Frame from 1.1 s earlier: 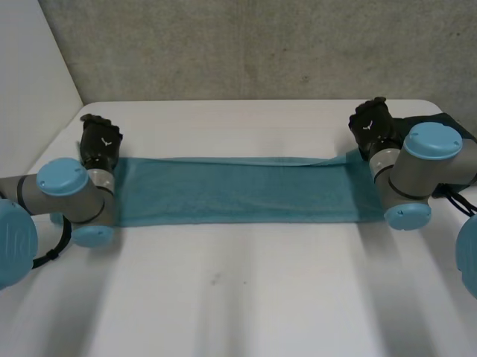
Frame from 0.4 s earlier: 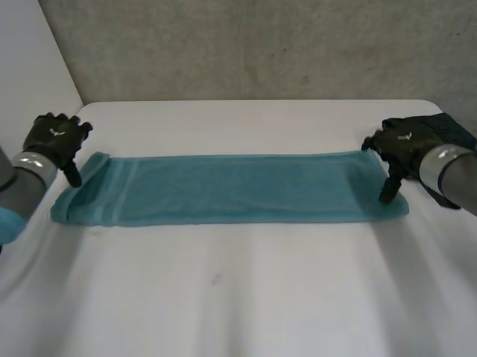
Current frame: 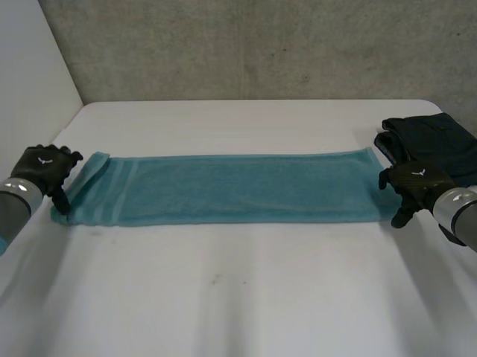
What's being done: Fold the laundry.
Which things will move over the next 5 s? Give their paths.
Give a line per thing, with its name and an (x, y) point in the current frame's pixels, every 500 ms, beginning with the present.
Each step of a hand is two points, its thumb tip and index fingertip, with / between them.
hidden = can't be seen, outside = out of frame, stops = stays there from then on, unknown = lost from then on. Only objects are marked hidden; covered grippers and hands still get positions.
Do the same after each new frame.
teal towel: (230, 189) (230, 189) (300, 203) (293, 204) (267, 208) (243, 210) (229, 209) (215, 208) (218, 210) (212, 214) (212, 214)
left black robot hand: (65, 211)/(81, 157) (68, 216)/(81, 160) (68, 215)/(81, 159) (71, 210)/(86, 151) (113, 190)/(130, 127) (140, 175)/(156, 108) (130, 173)/(140, 104) (120, 171)/(124, 100) (193, 223)/(205, 164) (177, 237)/(184, 177) (156, 211)/(160, 138)
right black robot hand: (397, 225)/(382, 185) (395, 215)/(388, 196) outside (317, 125)/(300, 106) (281, 161)/(255, 117) (245, 194)/(211, 132) (225, 211)/(186, 151) (204, 228)/(161, 171) (257, 225)/(237, 170) (257, 233)/(236, 179) (276, 257)/(250, 196)

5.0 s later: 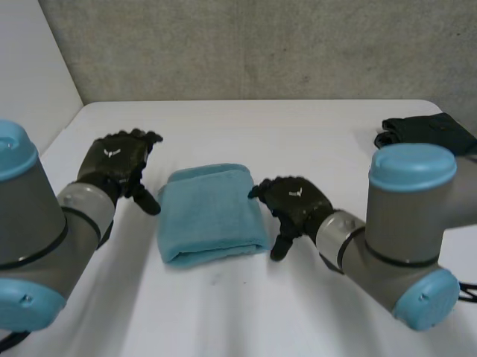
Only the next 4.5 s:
teal towel: (212, 214) (212, 214) (211, 213) (211, 213) (213, 210) (214, 209) (398, 127) (402, 132) (406, 138) (410, 143)
left black robot hand: (156, 211)/(160, 138) (155, 220)/(161, 147) (155, 229)/(161, 156) (154, 232)/(161, 160) (151, 231)/(157, 158) (151, 233)/(157, 161) (148, 235)/(153, 164) (149, 238)/(154, 168) (149, 242)/(154, 171) (150, 245)/(155, 174)
right black robot hand: (276, 257)/(250, 196) (266, 254)/(243, 202) (257, 251)/(236, 209) (253, 250)/(233, 211) (259, 234)/(236, 202) (262, 231)/(236, 201) (436, 91)/(419, 56) (432, 122)/(416, 82) (427, 154)/(414, 108) (423, 185)/(411, 134)

